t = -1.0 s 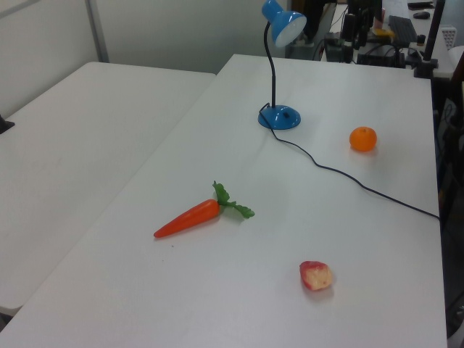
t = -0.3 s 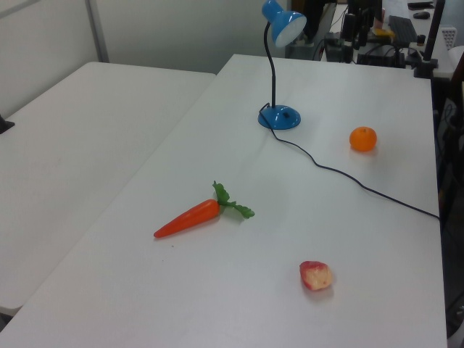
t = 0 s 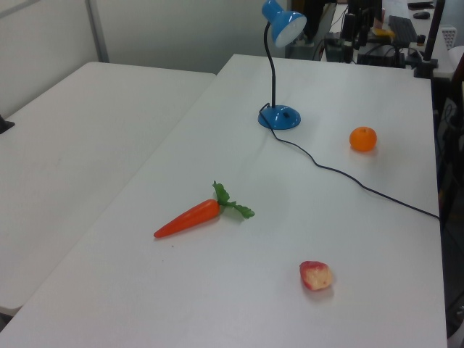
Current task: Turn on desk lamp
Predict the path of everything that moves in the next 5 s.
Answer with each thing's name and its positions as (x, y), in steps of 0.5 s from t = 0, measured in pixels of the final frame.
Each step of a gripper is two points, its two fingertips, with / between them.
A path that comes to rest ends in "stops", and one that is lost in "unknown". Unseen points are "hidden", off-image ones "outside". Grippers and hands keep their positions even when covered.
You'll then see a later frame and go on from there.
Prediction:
gripper: (361, 46)/(348, 54) (359, 51)/(351, 56) (358, 53)/(355, 55) (352, 52)/(349, 53) (337, 64)/(335, 65) (320, 79)/(318, 79) (303, 102)/(302, 103) (291, 104)/(291, 104) (284, 106)/(284, 106) (283, 110)/(283, 110) (284, 113)/(283, 113)

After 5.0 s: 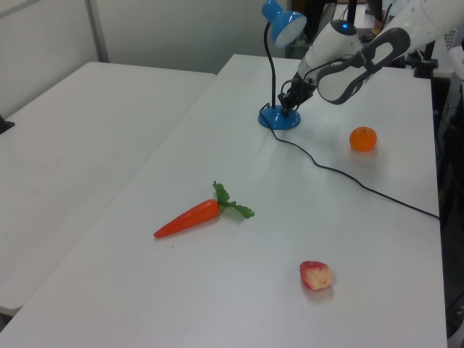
gripper: (284, 113)/(283, 113) (283, 113)/(283, 113) (283, 113)/(283, 113) (282, 112)/(281, 112) (278, 111)/(278, 111) (277, 111)/(277, 111) (278, 110)/(277, 110) (279, 108)/(279, 108) (279, 104)/(279, 104) (294, 90)/(294, 90) (321, 88)/(315, 89)

